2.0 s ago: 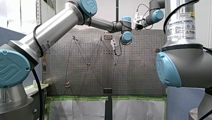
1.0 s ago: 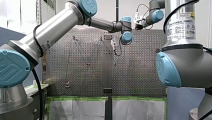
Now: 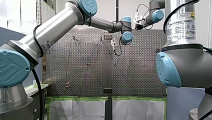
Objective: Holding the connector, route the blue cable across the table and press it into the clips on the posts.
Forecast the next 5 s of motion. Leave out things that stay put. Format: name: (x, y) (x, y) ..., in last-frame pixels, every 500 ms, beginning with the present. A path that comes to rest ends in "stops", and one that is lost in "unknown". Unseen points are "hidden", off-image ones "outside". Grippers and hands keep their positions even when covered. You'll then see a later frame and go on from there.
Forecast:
robot's left gripper: (124, 41) (124, 41) (124, 41) (124, 41) (124, 43) (123, 44) (120, 42) stops
robot's right gripper: (137, 27) (137, 27) (137, 27) (137, 27) (134, 30) (132, 33) (132, 29) (133, 30) (134, 36) (137, 36) (136, 34)

